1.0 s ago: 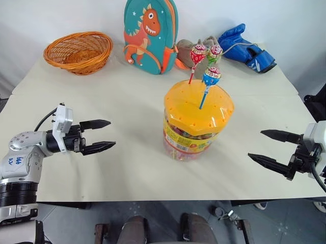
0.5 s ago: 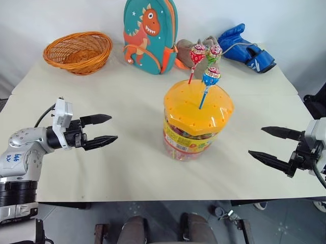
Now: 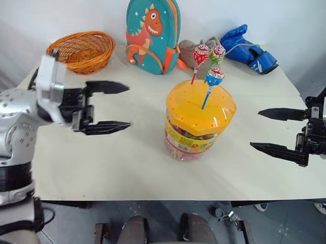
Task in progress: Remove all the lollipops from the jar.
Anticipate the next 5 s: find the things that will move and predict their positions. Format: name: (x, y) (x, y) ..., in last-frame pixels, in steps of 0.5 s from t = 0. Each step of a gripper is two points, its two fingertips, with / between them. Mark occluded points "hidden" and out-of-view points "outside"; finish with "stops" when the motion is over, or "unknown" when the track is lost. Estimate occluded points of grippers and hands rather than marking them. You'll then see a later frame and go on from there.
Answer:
blue lollipop: (210, 85) (210, 85) (211, 85) (212, 80) (190, 66) (130, 93) (126, 123) (123, 130) stops
red lollipop: (200, 59) (200, 59) (200, 59) (200, 59) (200, 59) (200, 59) (200, 59) (200, 59) (200, 59) (200, 58) (199, 51)
left gripper: (130, 88)/(131, 124) (187, 83)/(183, 119) (216, 83)/(216, 114) (213, 87)/(213, 96) (193, 77)/(194, 81) (132, 97)/(133, 100) (126, 125)/(130, 129) (125, 95)/(131, 110) (160, 68)/(161, 89) (198, 49)/(196, 72) (200, 49)/(200, 61)
right gripper: (258, 113)/(250, 143) (256, 109)/(245, 137) (266, 99)/(254, 130) (268, 90)/(256, 124) (266, 89)/(255, 122) (258, 99)/(251, 132) (239, 120)/(235, 154) (247, 105)/(241, 139) (257, 91)/(246, 128) (261, 92)/(248, 128) (265, 91)/(251, 126)

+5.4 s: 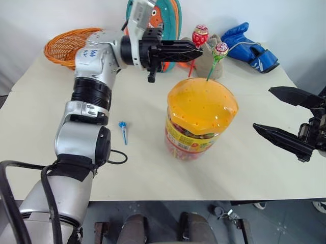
red lollipop: (198, 45) (163, 70) (127, 108) (107, 131) (106, 133) stops
green lollipop: (217, 57) (217, 57) (217, 57) (217, 57) (217, 57) (216, 57) (211, 54) (218, 40) (258, 34) (267, 127) (250, 138)
left gripper: (202, 49)/(203, 52) (166, 73)/(168, 76) (130, 109)/(132, 112) (108, 120)/(114, 126) (122, 94)/(128, 112) (146, 81)/(143, 108) (147, 86)/(143, 113) (146, 91)/(141, 119) (141, 94)/(138, 121) (131, 108)/(129, 133) (129, 118)/(127, 142)
right gripper: (268, 90)/(253, 125) (263, 93)/(250, 127) (254, 100)/(245, 134) (251, 102)/(244, 135) (261, 85)/(248, 116) (238, 62)/(225, 88) (206, 56)/(196, 74) (202, 46)/(200, 50) (238, 42)/(236, 46) (256, 129)/(255, 131) (242, 139)/(240, 141)

